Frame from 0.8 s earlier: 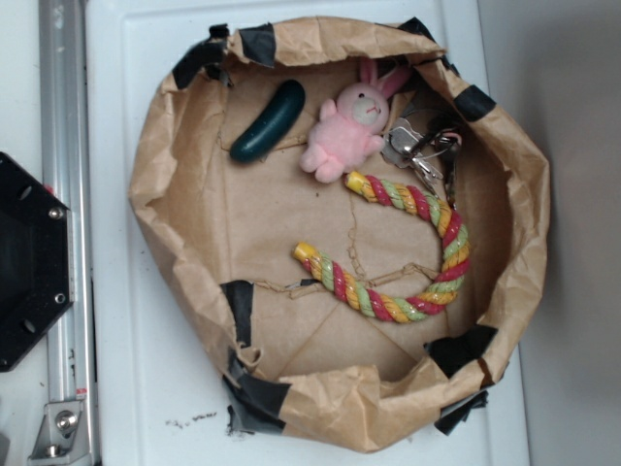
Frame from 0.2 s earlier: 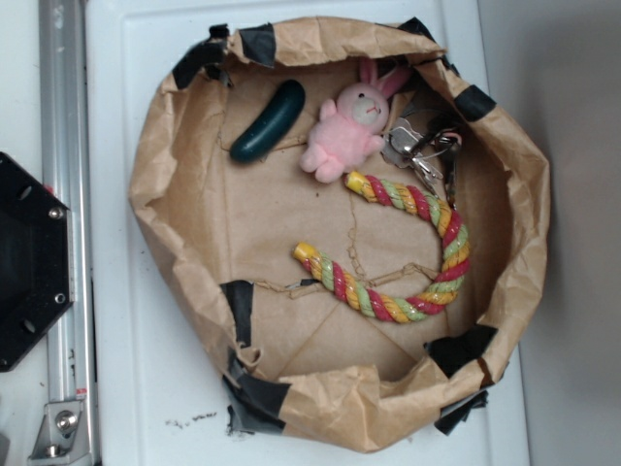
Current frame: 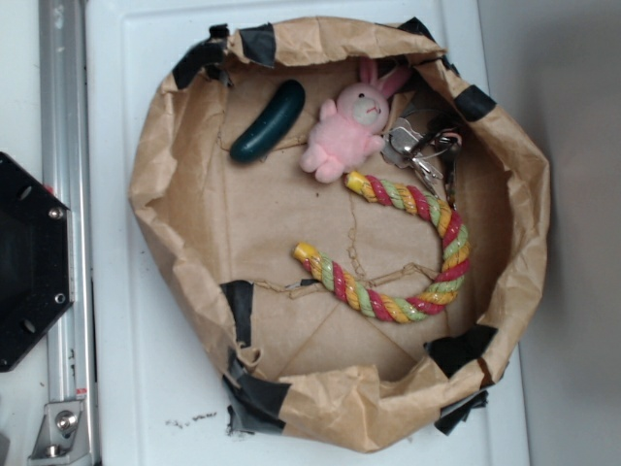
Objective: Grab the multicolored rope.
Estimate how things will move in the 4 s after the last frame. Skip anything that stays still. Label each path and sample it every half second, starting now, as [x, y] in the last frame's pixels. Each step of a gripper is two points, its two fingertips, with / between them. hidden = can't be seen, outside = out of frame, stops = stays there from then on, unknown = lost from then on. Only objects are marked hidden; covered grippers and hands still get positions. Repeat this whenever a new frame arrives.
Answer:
black robot gripper: outside outside outside outside [374, 141]/[357, 260] [395, 164]/[377, 280] [430, 202]/[410, 313] [441, 232]/[426, 311] [441, 267]/[434, 304]

